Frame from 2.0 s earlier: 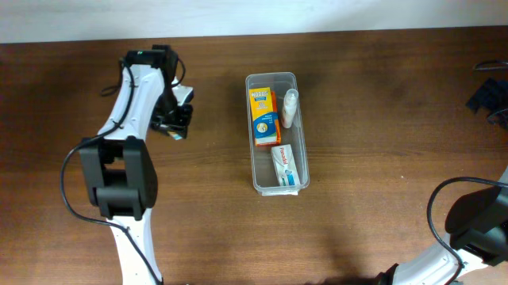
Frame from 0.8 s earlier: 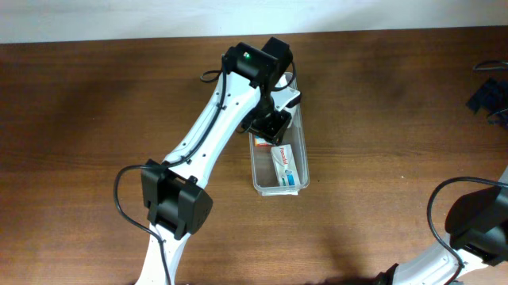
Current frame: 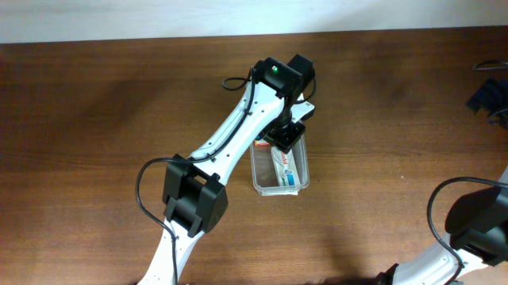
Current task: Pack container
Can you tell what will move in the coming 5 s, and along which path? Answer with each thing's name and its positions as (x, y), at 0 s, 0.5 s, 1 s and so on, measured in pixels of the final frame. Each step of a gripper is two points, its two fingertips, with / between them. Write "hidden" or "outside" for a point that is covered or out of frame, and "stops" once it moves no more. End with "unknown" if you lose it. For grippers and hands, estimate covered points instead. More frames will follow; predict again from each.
robot's left gripper: (276, 144)/(288, 152) (270, 152)/(283, 159) (269, 155)/(283, 161) (271, 160)/(285, 165) (271, 161)/(285, 166) (273, 159)/(287, 164) (272, 161)/(287, 166) (274, 160)/(288, 165) (273, 160)/(289, 164) (273, 159)/(289, 164) (277, 129)/(294, 133)

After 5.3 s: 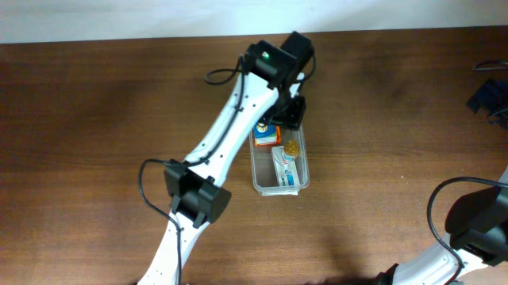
robot's left gripper: (272, 122)/(294, 127) (206, 80)/(250, 85) (155, 137)/(204, 137) (155, 143)/(204, 141) (163, 101)/(210, 110) (134, 113)/(183, 116) (130, 157)/(174, 156) (118, 177)/(161, 171) (121, 185)/(163, 181) stops

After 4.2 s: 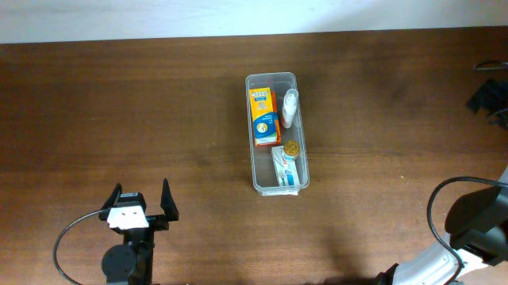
robot's right gripper: (477, 112)/outside (477, 112)/outside (477, 112)/outside (477, 112)/outside (504, 85)/outside (459, 87)/outside (414, 142)/(461, 156) (400, 159)/(443, 171) (388, 163)/(428, 174) (378, 167)/(418, 176) (378, 167)/(418, 176)

